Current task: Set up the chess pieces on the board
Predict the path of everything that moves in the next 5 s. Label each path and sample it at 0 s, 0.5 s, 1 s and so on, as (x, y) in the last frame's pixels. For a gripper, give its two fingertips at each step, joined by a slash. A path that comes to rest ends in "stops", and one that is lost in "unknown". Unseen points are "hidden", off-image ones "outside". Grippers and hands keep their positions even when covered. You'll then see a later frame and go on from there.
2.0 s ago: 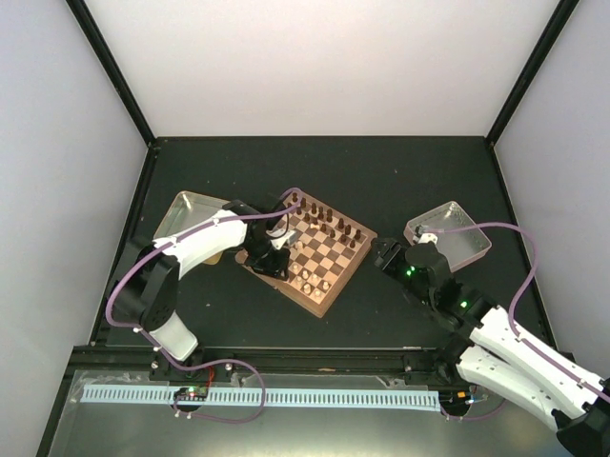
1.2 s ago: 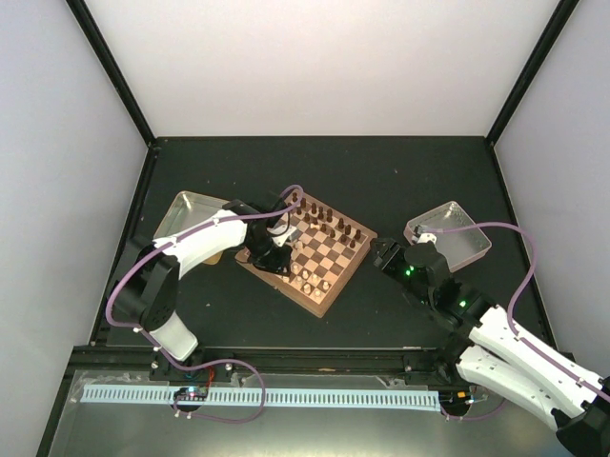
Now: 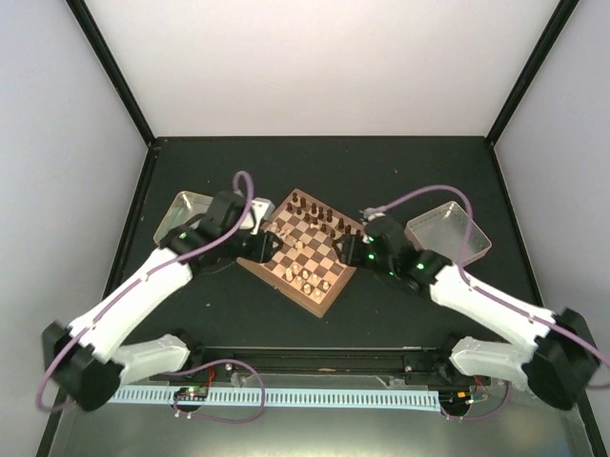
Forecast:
light chess pawn: (299, 245) hidden hidden hidden hidden hidden (284, 241) (279, 242) (274, 243) (272, 244) hidden
robot's left gripper: (266, 241)/(281, 245) (224, 244)/(245, 249) (221, 244)/(242, 249) (222, 244)/(243, 249) (231, 253)/(252, 251) (249, 243)/(267, 238) (271, 241)/(279, 238) (278, 241)/(281, 239) (275, 241)/(277, 241) (271, 246)/(274, 246) (282, 254)/(285, 254)
robot's right gripper: (333, 244)/(350, 246) (287, 244)/(303, 241) (293, 242)/(304, 239) (297, 245)/(303, 243) (299, 240)/(303, 239) (294, 235)/(298, 232) (291, 241)/(294, 237) (290, 243)/(293, 239) (296, 241)/(299, 237) (330, 235)/(334, 233) (338, 236)/(343, 235)

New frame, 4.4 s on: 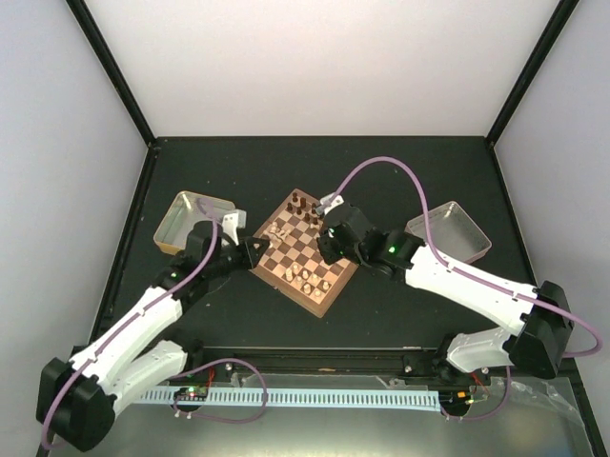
light chess pawn: (272, 244) hidden (287, 261) (285, 263) (285, 263) (285, 263) hidden hidden hidden hidden hidden
light chess piece: (276, 238) (276, 238) hidden hidden hidden (276, 238) hidden hidden hidden hidden (278, 268)
robot's left gripper: (265, 243)/(268, 243) (281, 253)/(284, 253) (284, 257)/(288, 258) (284, 260)/(290, 261) (281, 260)/(291, 261) (270, 238)/(281, 239) (217, 232)/(235, 234) (199, 246)/(221, 250) stops
robot's right gripper: (321, 233)/(326, 231) (340, 236)/(344, 235) (337, 238)/(341, 236) (336, 238)/(341, 236) (335, 239)/(340, 237) (326, 239)/(330, 237) (278, 249)/(282, 247) (272, 264)/(276, 261) (273, 269)/(277, 266) (276, 266)/(280, 264) (271, 264)/(279, 258)

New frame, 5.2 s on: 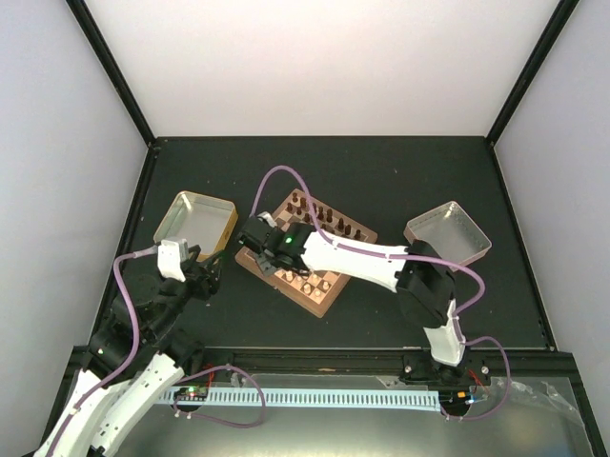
light chess piece: hidden (274, 228) (274, 228) hidden hidden hidden hidden hidden (295, 223) stops
light chess pawn: hidden (284, 234) (284, 234) (284, 234) (284, 234) (283, 236) (278, 239) (273, 240) hidden hidden hidden
robot's left gripper: (199, 247)/(223, 251) (218, 248)/(241, 251) (265, 235)/(275, 234) (271, 222)/(283, 222) (269, 228)/(279, 229) (272, 229)/(277, 229) (268, 226)/(274, 226) (275, 226)/(280, 227) (292, 227)/(295, 225) stops
robot's right gripper: (269, 255)/(278, 250) (299, 234)/(310, 232) (320, 241)/(329, 240) (330, 250)/(337, 249) (331, 252)/(336, 251) (330, 251)/(335, 251) (321, 249)/(329, 249) (313, 244)/(322, 244) (293, 242)/(308, 236) (290, 236)/(302, 229) (292, 235)/(296, 232)

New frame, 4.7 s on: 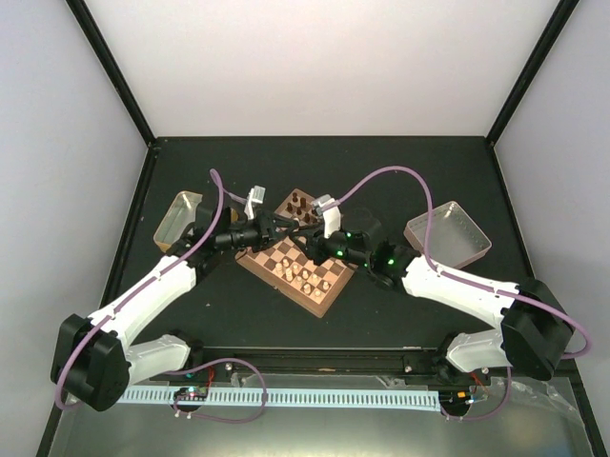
light chess piece: (296, 223) (298, 230) (300, 233) (300, 239) (299, 244) (295, 246) (273, 252) hidden hidden hidden (259, 255)
robot's left gripper: (295, 227)/(297, 225) (294, 228)/(296, 225) (295, 234)/(298, 232) (295, 239)/(300, 235) (296, 241)/(298, 240) (292, 237)/(294, 237) (264, 247)/(267, 248) (258, 252)/(262, 252) (258, 253)/(261, 253) (253, 255)/(264, 255) (246, 243)/(266, 243)
robot's right gripper: (291, 235)/(298, 230) (294, 235)/(297, 233) (299, 242)/(301, 239) (298, 249)/(301, 246) (298, 256)/(300, 252) (296, 260)/(306, 245) (321, 240)/(342, 227) (321, 245)/(342, 236) stops

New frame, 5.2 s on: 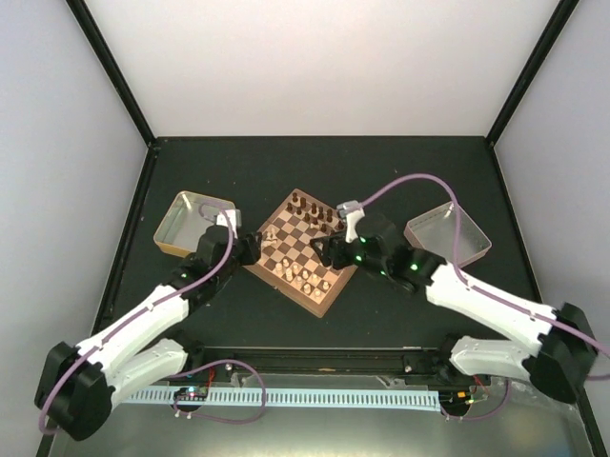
light chess pawn: (273, 240) hidden hidden hidden hidden (282, 253) stops
light chess piece: (270, 235) hidden hidden hidden hidden hidden hidden hidden (275, 223) (275, 227) (277, 229)
robot's left gripper: (241, 236)/(260, 234) (212, 231)/(231, 230) (197, 242)/(220, 242) (197, 243)/(221, 243) (200, 245)/(223, 244) (219, 247)/(241, 245) (223, 247)/(245, 245) (224, 247)/(246, 245) (232, 245)/(253, 241) (252, 237)/(268, 230) (271, 229)/(276, 227)
robot's right gripper: (311, 242)/(333, 236) (273, 237)/(291, 232) (262, 235)/(283, 229) (271, 236)/(289, 231) (277, 235)/(287, 232) (276, 232)/(285, 228) (276, 234)/(284, 231) (280, 236)/(287, 234) (282, 233)/(285, 231) (280, 231)/(283, 228) (276, 233)/(279, 230)

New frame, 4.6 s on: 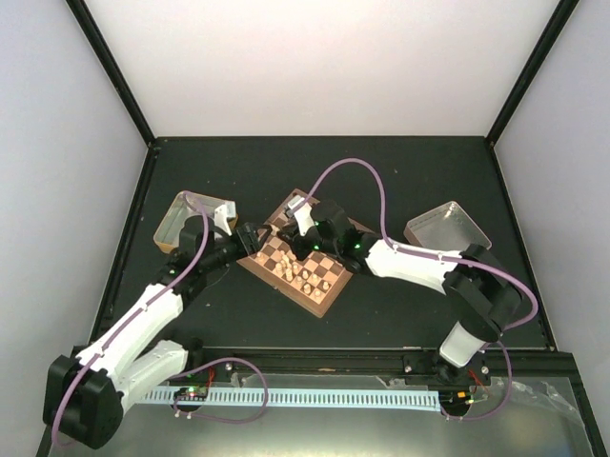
light chess piece: (274, 228) (277, 229) (280, 229) (283, 229) (286, 223) (284, 219) (279, 221) hidden hidden hidden hidden
robot's left gripper: (257, 234)/(270, 228) (272, 228)/(275, 227) (274, 228)/(276, 227) (275, 223)/(277, 222) (277, 218)/(278, 216) (277, 213)/(278, 211) (272, 216)/(274, 215) (265, 232)/(269, 232) (273, 233)/(277, 234) (269, 220)/(286, 222) (271, 233)/(281, 234)
robot's right gripper: (279, 233)/(282, 231) (276, 233)/(279, 230) (279, 234)/(283, 231) (282, 240)/(295, 229) (293, 224)/(299, 224) (294, 221)/(294, 222) (297, 227)/(297, 227) (320, 239)/(322, 239) (332, 241)/(335, 241) stops

